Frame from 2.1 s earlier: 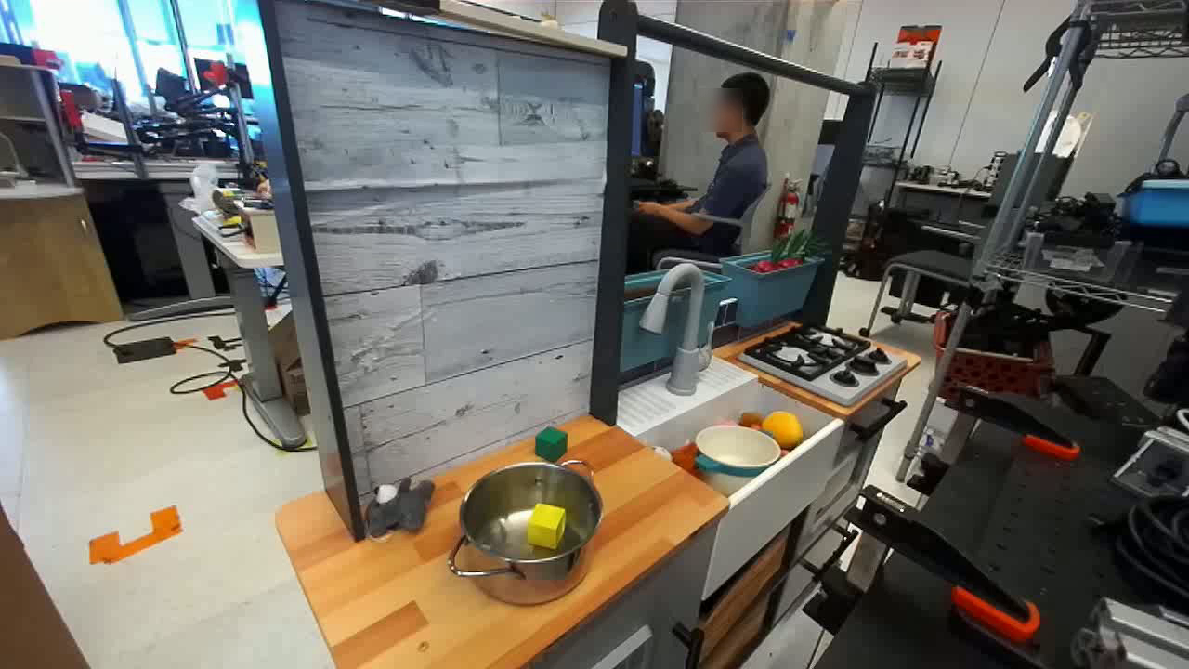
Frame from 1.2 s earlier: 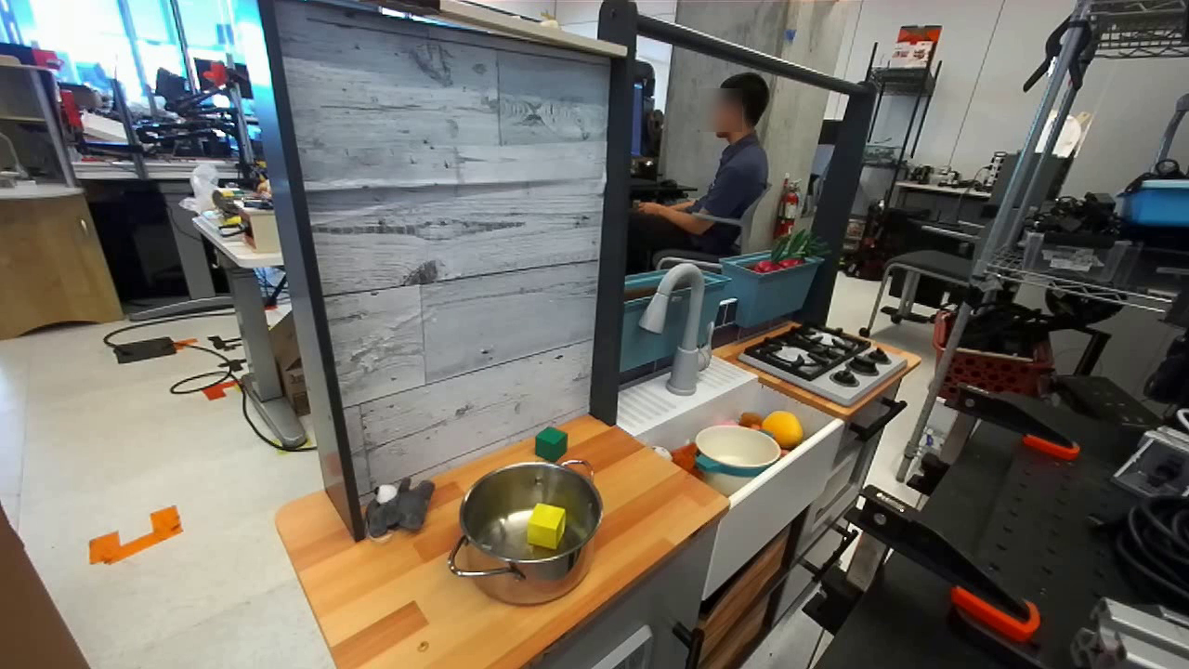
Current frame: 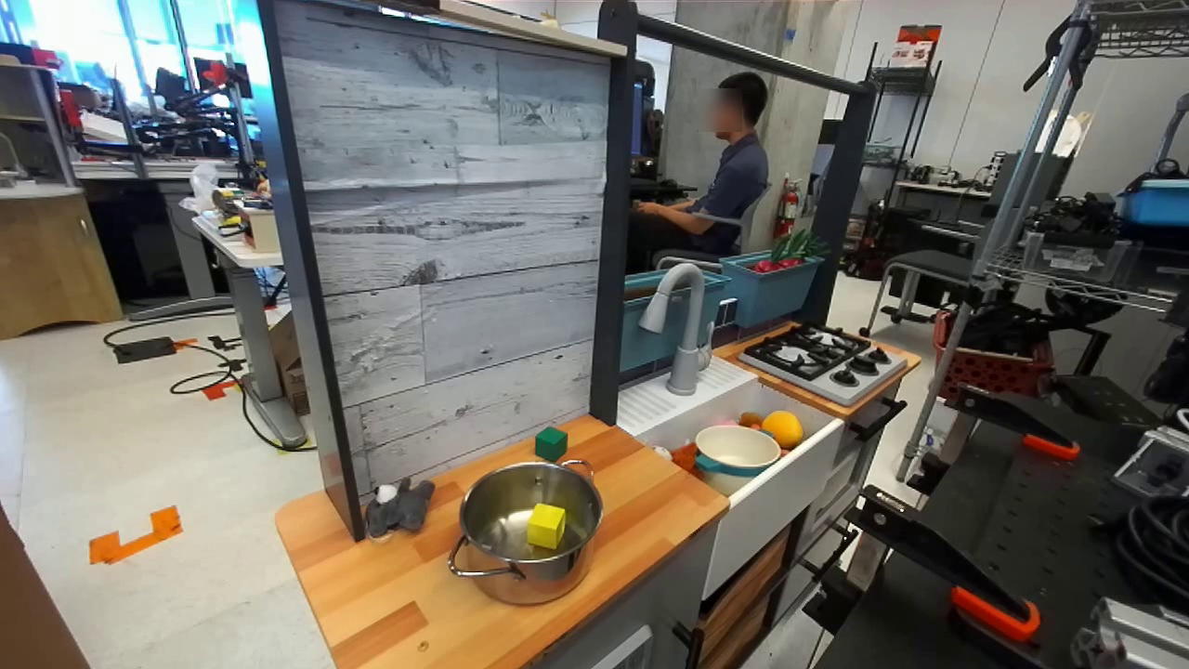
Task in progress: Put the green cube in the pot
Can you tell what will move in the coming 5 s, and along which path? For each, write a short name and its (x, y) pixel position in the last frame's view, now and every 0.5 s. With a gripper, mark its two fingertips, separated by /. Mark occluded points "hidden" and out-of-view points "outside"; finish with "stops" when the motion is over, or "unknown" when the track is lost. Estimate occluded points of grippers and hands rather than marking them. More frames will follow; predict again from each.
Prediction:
gripper: outside outside outside outside (758, 57)/(705, 30) (701, 246)/(655, 258) (693, 323)/(652, 347) (658, 357)/(614, 381) (624, 360)/(579, 383) (609, 391)/(561, 415) (604, 423)/(554, 449)

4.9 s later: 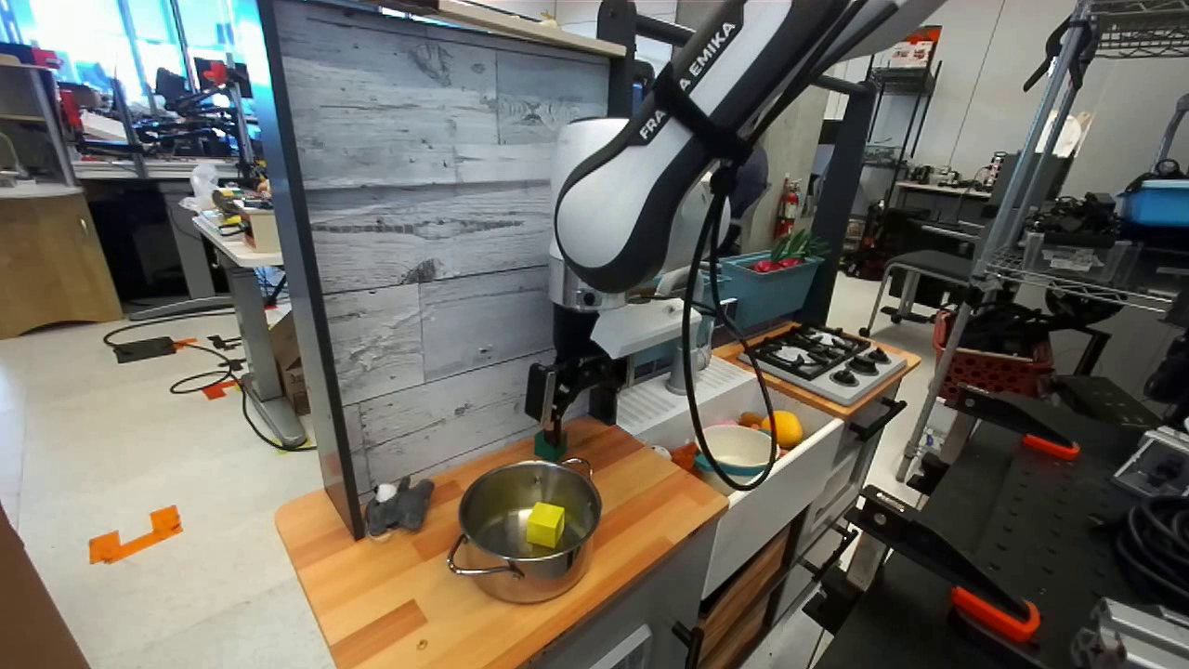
green cube: (550, 444) (550, 444) (550, 444) (550, 444) (550, 444) (556, 440) (582, 430) (621, 442) (628, 466) (581, 464) (552, 476)
gripper: (605, 418)/(555, 442) (599, 427)/(548, 453) (578, 432)/(529, 458) (565, 436)/(522, 461) (552, 446)/(531, 459) (560, 450)/(538, 462) (578, 424)/(556, 436) (649, 463)/(629, 479) (636, 481)/(617, 501) (582, 485)/(563, 510) (550, 459)/(532, 484)

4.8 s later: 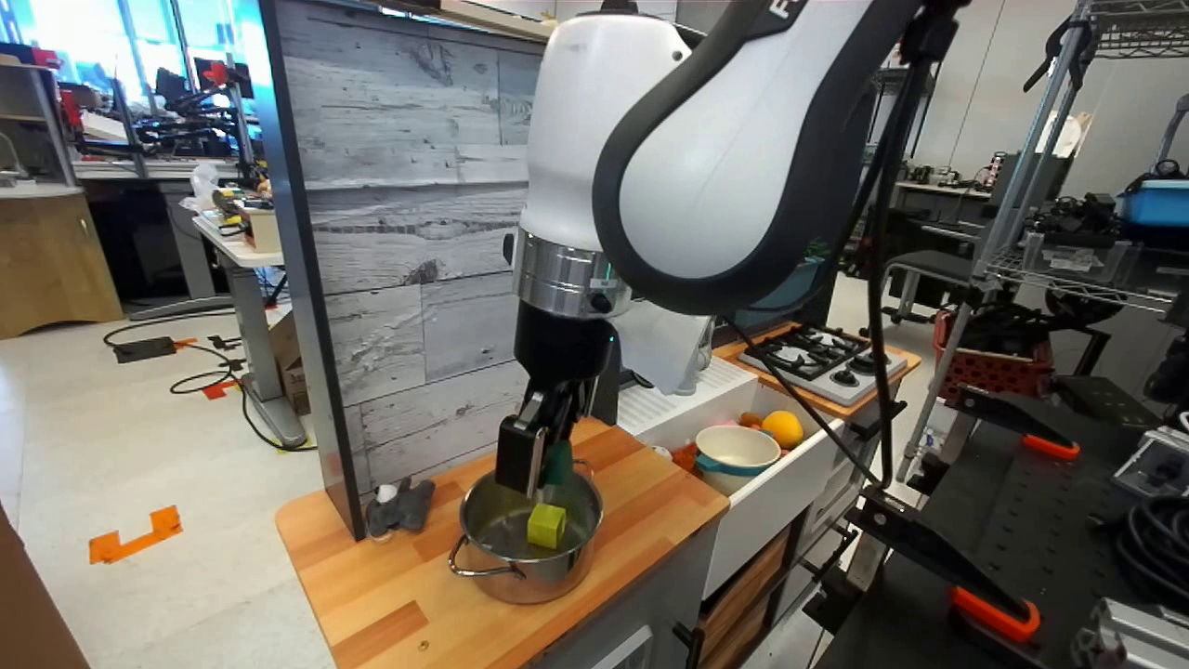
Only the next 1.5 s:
green cube: (554, 463) (549, 496) (544, 529) (541, 556)
gripper: (550, 465)/(532, 490) (562, 440)/(535, 477) (568, 420)/(530, 471) (568, 420)/(530, 471)

